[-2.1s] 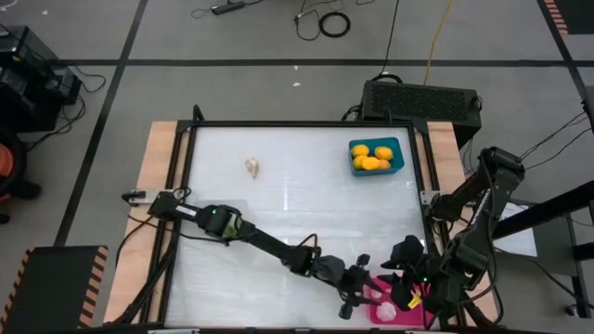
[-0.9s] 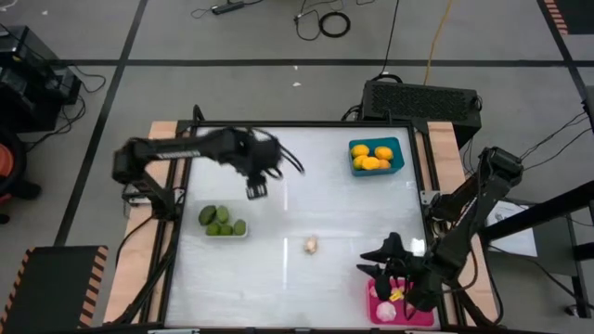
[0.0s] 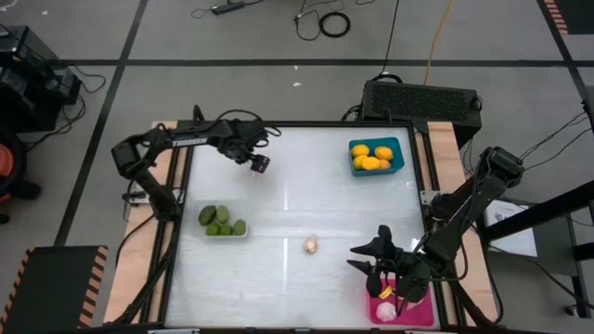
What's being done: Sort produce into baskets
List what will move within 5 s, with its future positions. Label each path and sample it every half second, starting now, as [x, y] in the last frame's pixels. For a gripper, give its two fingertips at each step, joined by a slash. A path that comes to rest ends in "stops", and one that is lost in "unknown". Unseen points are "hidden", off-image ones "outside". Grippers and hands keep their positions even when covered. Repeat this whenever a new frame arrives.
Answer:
tapered garlic bulb: [251, 167] [251, 167] [251, 167] [275, 198] [298, 229] [319, 270] [336, 325] [356, 331] [363, 328] [369, 316] [377, 294]
robot's left gripper: [242, 159]/[257, 166] [246, 159]/[261, 169] [246, 163]/[258, 172] [253, 170]/[258, 174] [300, 199]/[303, 205] [321, 271]/[317, 282] [344, 324]/outside outside [371, 331]/outside [377, 314]/[374, 328] [384, 291]/[382, 304]
robot's right gripper: [348, 260]/[351, 250] [348, 260]/[351, 250] [348, 260]/[351, 250] [348, 260]/[351, 251] [348, 260]/[351, 251] [348, 265]/[351, 257] [348, 266]/[351, 258] [353, 277]/[355, 268] [353, 277]/[355, 268] [350, 273]/[352, 264] [341, 257]/[343, 248]

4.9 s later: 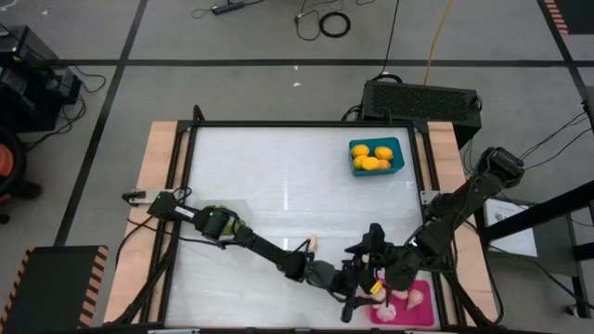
robot's left gripper: [384, 292]/[382, 305] [385, 286]/[383, 300] [385, 282]/[381, 304] [336, 271]/[329, 292] [281, 220]/[278, 242] [243, 182]/[249, 202] [247, 178]/[252, 195] [249, 172]/[254, 189] [254, 171]/[259, 187] [258, 174]/[263, 190] [261, 174]/[265, 190]
robot's right gripper: [342, 261]/[345, 251] [338, 252]/[341, 243] [338, 252]/[342, 242] [335, 247]/[339, 238] [324, 239]/[328, 232] [312, 247]/[316, 239] [301, 264]/[305, 247] [296, 260]/[299, 240] [307, 253]/[312, 235] [308, 250]/[311, 239] [333, 290]/[336, 279]

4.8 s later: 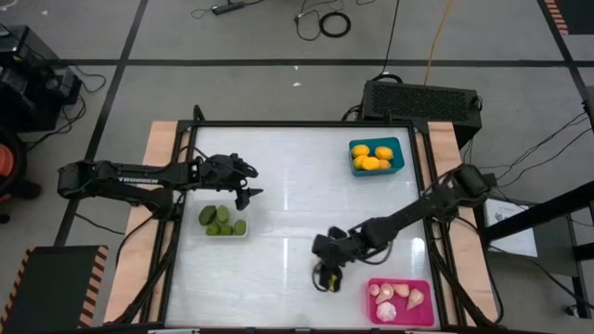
robot's left gripper: [259, 175]/[263, 190] [262, 173]/[266, 190] [262, 174]/[266, 189] [262, 173]/[267, 188] [261, 172]/[267, 187] [258, 168]/[263, 183] [258, 175]/[262, 191] [255, 179]/[259, 195] [252, 178]/[254, 191] [252, 180]/[252, 184] [252, 181]/[252, 181]
robot's right gripper: [316, 271]/[318, 261] [362, 315]/[365, 304] [393, 315]/[398, 305] [401, 310]/[411, 296] [404, 312]/[413, 296] [376, 284]/[380, 268] [353, 264]/[352, 251] [350, 232]/[350, 222] [358, 207]/[358, 204] [361, 203]/[361, 203] [369, 197]/[369, 197]

